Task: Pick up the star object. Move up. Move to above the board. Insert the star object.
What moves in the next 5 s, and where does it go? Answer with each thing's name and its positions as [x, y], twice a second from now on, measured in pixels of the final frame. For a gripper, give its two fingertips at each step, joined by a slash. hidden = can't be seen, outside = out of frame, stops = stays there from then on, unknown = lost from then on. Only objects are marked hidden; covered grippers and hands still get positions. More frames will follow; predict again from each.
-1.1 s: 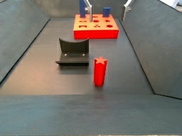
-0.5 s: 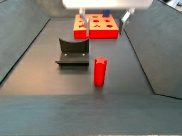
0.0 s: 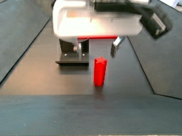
red star peg: [100, 72] [99, 72] [98, 73] [98, 72] [98, 66] [94, 48] [90, 26] [85, 9] [82, 1] hidden hidden
gripper: [83, 60]/[110, 57] [85, 72]/[110, 68] [92, 71]/[103, 70] [93, 72]/[104, 70] [91, 66]/[103, 64] [88, 49]/[102, 48] [82, 23]/[99, 24] outside outside outside outside

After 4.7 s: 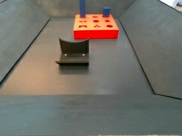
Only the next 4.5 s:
red star peg: hidden hidden hidden hidden hidden [104, 1] [106, 5] [107, 10] [108, 12] [109, 12]
gripper: outside outside outside outside outside outside [102, 1]/[109, 0] [105, 8]/[111, 8] [105, 9]/[111, 8] [106, 12]/[111, 11]

